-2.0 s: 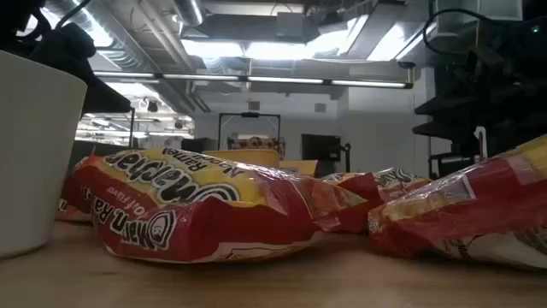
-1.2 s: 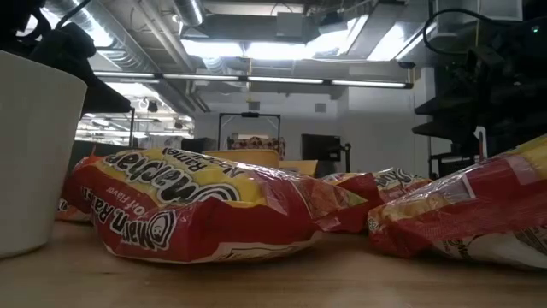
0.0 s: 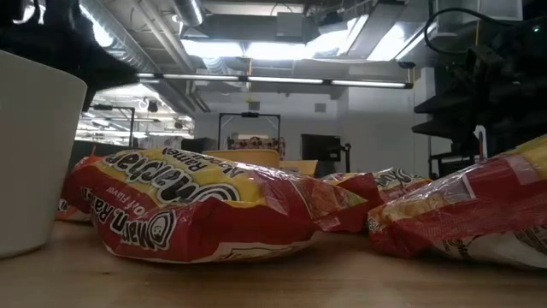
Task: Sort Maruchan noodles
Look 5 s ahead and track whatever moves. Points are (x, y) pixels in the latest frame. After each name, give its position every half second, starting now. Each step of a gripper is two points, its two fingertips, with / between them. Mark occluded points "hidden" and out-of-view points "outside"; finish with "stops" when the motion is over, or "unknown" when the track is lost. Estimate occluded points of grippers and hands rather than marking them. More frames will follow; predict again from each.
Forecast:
robot's left gripper: (142, 76)/(141, 69) outside outside (217, 18)/(217, 9) (228, 50)/(230, 41) (210, 110)/(218, 83) (191, 179)/(203, 163) (193, 179)/(213, 169) (191, 184)/(200, 181) (193, 208)/(200, 211) (190, 206)/(190, 206)
robot's right gripper: (415, 109)/(414, 126) (407, 87)/(407, 104) (407, 80)/(409, 103) (407, 88)/(408, 116) (408, 98)/(410, 126) (408, 101)/(411, 128) (408, 102)/(411, 129) (408, 102)/(411, 130) (410, 110)/(413, 137) stops

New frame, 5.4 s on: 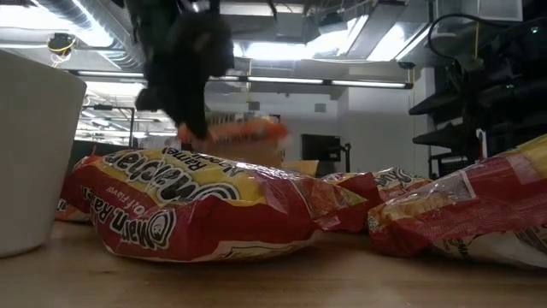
orange ramen packet: (236, 139) (155, 100) (122, 116) hidden hidden hidden hidden hidden hidden hidden hidden
robot's left gripper: (201, 136)/(202, 135) (131, 90)/(133, 89) (100, 108)/(103, 108) (95, 124)/(104, 125) (164, 93)/(174, 75) (175, 113)/(167, 89) (219, 130)/(222, 107) (231, 120)/(236, 89) (205, 137)/(190, 93) (161, 177)/(133, 161) (156, 186)/(141, 184)

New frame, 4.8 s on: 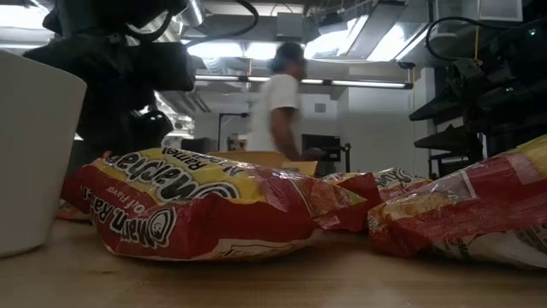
orange ramen packet: (115, 191) (115, 188) (168, 155) (190, 96) (147, 90) (142, 118) (137, 146) stops
red and yellow ramen packet: (205, 205) (205, 205) (213, 206) (224, 208) stops
robot's left gripper: (157, 188)/(132, 182) (150, 184)/(148, 183) (219, 127)/(219, 127) (219, 76)/(219, 76) (145, 72)/(145, 72) (115, 109)/(115, 109) (116, 129)/(128, 130) (182, 83)/(195, 78) (294, 30)/(305, 11) (337, 127)/(357, 104) (336, 199)/(361, 188)

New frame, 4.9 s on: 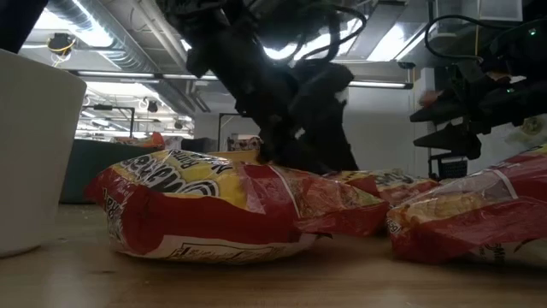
red and yellow ramen packet: (372, 200) (369, 177) (366, 154) (354, 134) (305, 124) (272, 131) (267, 150) hidden hidden hidden hidden
robot's left gripper: (333, 191)/(357, 181) (337, 209)/(352, 203) (346, 191)/(346, 191) (354, 99)/(354, 99) (305, 88)/(305, 88) (271, 114)/(271, 114) (267, 137)/(274, 134) (327, 89)/(340, 72) (361, 104)/(382, 88) (358, 159)/(381, 154) (373, 151)/(397, 145)
robot's right gripper: (411, 119)/(415, 142) (411, 119)/(415, 142) (411, 120)/(415, 142) (411, 121)/(415, 143) (411, 127)/(416, 149) stops

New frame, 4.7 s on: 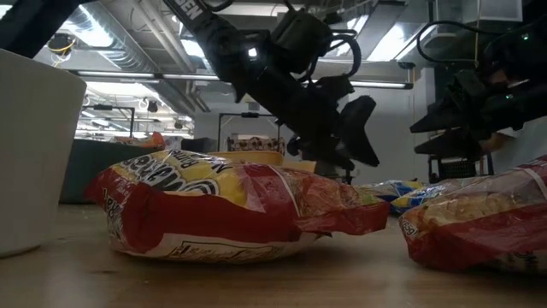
blue and yellow ramen packet: (391, 196) (391, 196) (391, 196) (373, 196) (350, 195) (352, 195) (359, 196) (371, 190) (368, 175) (342, 95) (194, 48)
blue and yellow ramen packet: (444, 199) (444, 199) (444, 199) (445, 199) (446, 198) (446, 198) (449, 198) (459, 197) stops
robot's left gripper: (355, 166)/(377, 163) (370, 137)/(395, 133) (335, 70)/(355, 61) (275, 22)/(292, 12) (255, 60)/(276, 53) (281, 161)/(312, 158) (299, 202)/(333, 199) (309, 213)/(320, 211) (337, 186)/(338, 186) (314, 84)/(314, 84) outside
robot's right gripper: (411, 130)/(416, 150) (412, 145)/(419, 163) (399, 167)/(410, 172) (376, 180)/(378, 185) (360, 110)/(356, 118) (392, 65)/(394, 78) (395, 68)/(397, 80) (395, 68)/(397, 80) (396, 63)/(398, 77) (404, 44)/(409, 58) (403, 45)/(408, 59)

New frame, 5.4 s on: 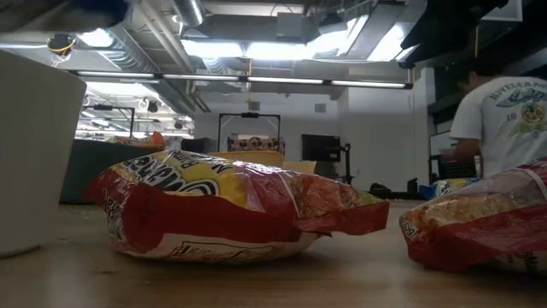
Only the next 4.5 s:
red and yellow ramen packet: (224, 208) (224, 208) (224, 208) (224, 208) (221, 208) (212, 208) (203, 208) (225, 186) (254, 160) (283, 133)
robot's left gripper: outside outside (158, 15)/outside (251, 77)/(246, 57) (256, 137)/(254, 120) (243, 169)/(236, 151) (223, 205)/(212, 185) (227, 193)/(227, 193) (270, 123)/(270, 123) (294, 73)/(294, 73)

